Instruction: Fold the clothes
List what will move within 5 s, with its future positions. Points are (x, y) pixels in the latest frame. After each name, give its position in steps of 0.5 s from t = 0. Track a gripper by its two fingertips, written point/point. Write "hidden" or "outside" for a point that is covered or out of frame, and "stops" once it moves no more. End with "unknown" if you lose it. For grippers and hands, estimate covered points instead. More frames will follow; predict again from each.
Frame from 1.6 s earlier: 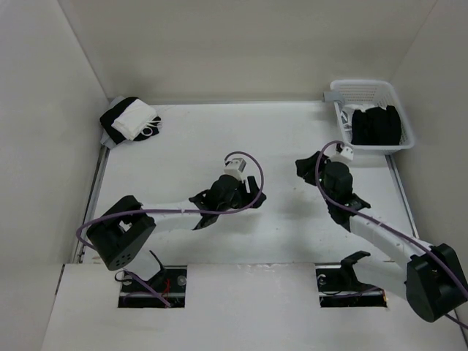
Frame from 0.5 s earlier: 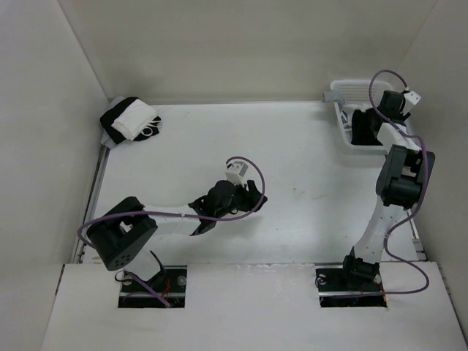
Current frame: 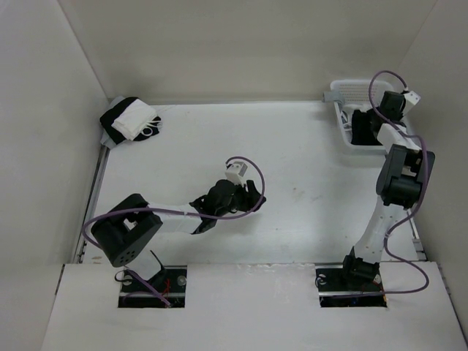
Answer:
black tank top: (375, 127) (332, 148) (288, 169) (249, 187) (250, 174) (251, 161) (252, 149) (225, 162) (242, 141) (225, 162) (223, 164)
robot's left gripper: (255, 196)/(265, 198) (250, 191)/(260, 192) (197, 170)/(207, 165) (209, 192)/(220, 189) (217, 217)/(230, 218) (229, 213)/(231, 213) (191, 111)/(192, 110) (137, 57)/(138, 56) (193, 50)/(194, 49) (189, 62)/(193, 58) (177, 129)/(185, 122)
robot's right gripper: (384, 122)/(384, 122) (390, 47)/(390, 47) (291, 99)/(292, 99) (276, 169)/(280, 171) (284, 211)/(293, 214) (284, 222)/(284, 222) (302, 147)/(302, 147) (336, 126)/(336, 126) (316, 113)/(316, 113) (204, 211)/(205, 210) (228, 188)/(228, 188)

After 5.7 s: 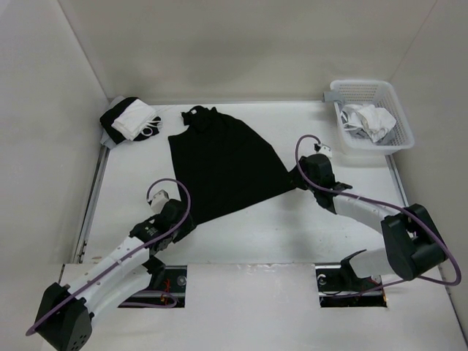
black tank top: (222, 165) (222, 165) (223, 165) (223, 164) (219, 165) (218, 165) (232, 160) (240, 164) (238, 138) (238, 84) (230, 93)
robot's left gripper: (185, 230)/(193, 223) (186, 226)/(193, 220) (188, 221)/(191, 219) (179, 205)/(181, 204) (172, 203)/(174, 202) (176, 200)/(177, 198) (177, 189)/(178, 188) (136, 115)/(137, 114) (116, 94)/(117, 93) (147, 75)/(148, 73) (135, 78)/(136, 76)
robot's right gripper: (288, 174)/(292, 176) (286, 174)/(290, 176) (285, 173)/(291, 176) (293, 175)/(301, 179) (279, 190)/(285, 193) (282, 193)/(285, 195) (285, 185)/(285, 185) (380, 123)/(380, 123) (346, 80)/(346, 80) (300, 51)/(300, 51) (326, 66)/(326, 66)

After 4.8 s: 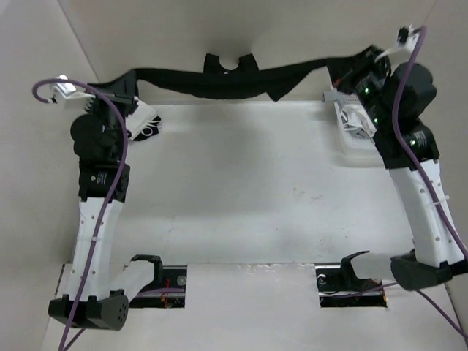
black tank top: (231, 79) (228, 114) (225, 150) (224, 165) (227, 156) (228, 154) (228, 154) (228, 154) (228, 154) (229, 159) (228, 192)
robot's left gripper: (133, 73)/(134, 71) (155, 182)/(156, 180) (158, 201)/(159, 200) (156, 146)/(157, 144) (163, 125)/(167, 118) (174, 172)/(179, 166) (171, 185)/(174, 178) (175, 180)/(176, 177) (175, 179)/(176, 177) (170, 162)/(171, 160) (140, 156)/(141, 155)
robot's right gripper: (328, 57)/(328, 57) (294, 196)/(294, 196) (281, 237)/(281, 237) (279, 133)/(279, 133) (273, 109)/(276, 111) (278, 152)/(278, 152) (279, 175)/(285, 178) (281, 177)/(286, 181) (280, 180)/(280, 180) (284, 171)/(284, 171) (319, 169)/(319, 169)

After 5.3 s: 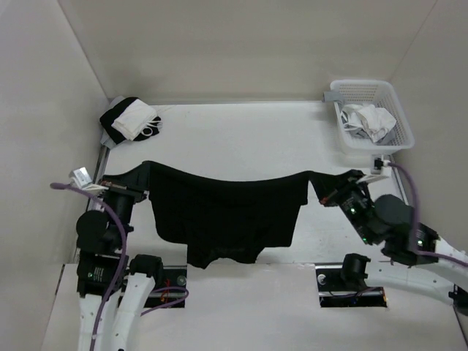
black tank top: (227, 214) (231, 192) (230, 177) (229, 177) (227, 183) (226, 188) (246, 190) (259, 192) (252, 192) stops
robot's left gripper: (147, 161)/(148, 160) (176, 155)/(177, 154) (174, 143)/(175, 141) (158, 180)/(158, 178) (163, 188)/(165, 184) (219, 184)/(223, 182) (219, 179)/(223, 177) (210, 178)/(214, 176) (199, 174)/(204, 171) (213, 182)/(221, 179) (193, 179)/(203, 174)
robot's right gripper: (309, 170)/(309, 170) (288, 153)/(288, 153) (290, 148)/(290, 148) (283, 194)/(283, 194) (283, 193)/(290, 197) (275, 189)/(275, 190) (298, 181)/(298, 181) (261, 166)/(261, 166) (221, 182)/(228, 183) (304, 166)/(304, 166) (309, 172)/(316, 177)

